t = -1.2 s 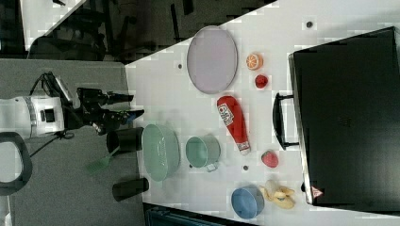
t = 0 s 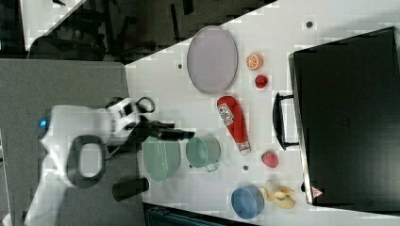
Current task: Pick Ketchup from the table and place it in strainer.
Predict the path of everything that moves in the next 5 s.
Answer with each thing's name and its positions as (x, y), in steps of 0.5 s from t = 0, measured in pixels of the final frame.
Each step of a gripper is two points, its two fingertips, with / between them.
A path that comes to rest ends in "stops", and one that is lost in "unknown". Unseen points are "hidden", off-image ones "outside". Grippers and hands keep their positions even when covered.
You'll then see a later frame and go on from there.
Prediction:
red ketchup bottle: (234, 123) (234, 123) (234, 123) (233, 123) (214, 127) (193, 133) (170, 140) (147, 147) (136, 152) (150, 152) (159, 152)
black robot gripper: (194, 134)/(174, 126) (215, 123)/(195, 123) (232, 118)/(213, 123) (243, 123)/(226, 126) (224, 126)/(208, 128) (203, 131)/(188, 133) (179, 140)/(166, 142) (156, 150)/(144, 151) (142, 156)/(132, 157) (151, 154)/(143, 156) (149, 152)/(141, 151)

